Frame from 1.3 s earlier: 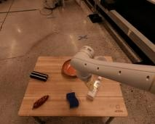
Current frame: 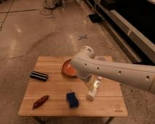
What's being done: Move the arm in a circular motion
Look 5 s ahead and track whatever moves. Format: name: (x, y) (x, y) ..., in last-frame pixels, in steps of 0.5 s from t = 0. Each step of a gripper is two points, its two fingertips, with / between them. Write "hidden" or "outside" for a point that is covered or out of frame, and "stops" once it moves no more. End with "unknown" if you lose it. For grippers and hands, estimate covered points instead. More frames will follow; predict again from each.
robot's right gripper: (90, 89)/(77, 76) (90, 89)/(77, 76) (94, 88)/(82, 75) (104, 83)/(95, 70) (103, 73)/(94, 62) (89, 67)/(79, 58) (72, 72)/(60, 64) (69, 81)/(54, 76) (85, 84)/(71, 75) (102, 84)/(91, 71) (106, 75)/(96, 63)

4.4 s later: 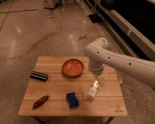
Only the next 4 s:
robot's right gripper: (99, 84)/(88, 72) (107, 77)/(97, 65) (100, 69)/(90, 59) (85, 69)/(74, 60) (70, 76)/(57, 69) (72, 83)/(57, 77) (90, 93)/(76, 81) (109, 90)/(97, 75) (116, 79)/(107, 65)

